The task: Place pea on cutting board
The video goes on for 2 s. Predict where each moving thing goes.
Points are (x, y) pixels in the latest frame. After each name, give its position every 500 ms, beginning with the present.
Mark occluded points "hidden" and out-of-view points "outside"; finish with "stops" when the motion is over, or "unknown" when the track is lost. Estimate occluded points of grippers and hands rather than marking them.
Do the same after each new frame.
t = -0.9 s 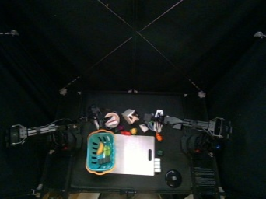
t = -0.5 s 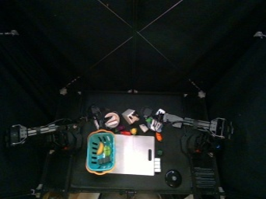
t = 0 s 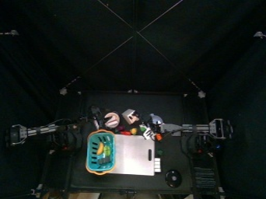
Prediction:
green pea pod: (143, 130) (137, 140) (136, 142) stops
robot's right gripper: (146, 133) (139, 144) (137, 148) stops

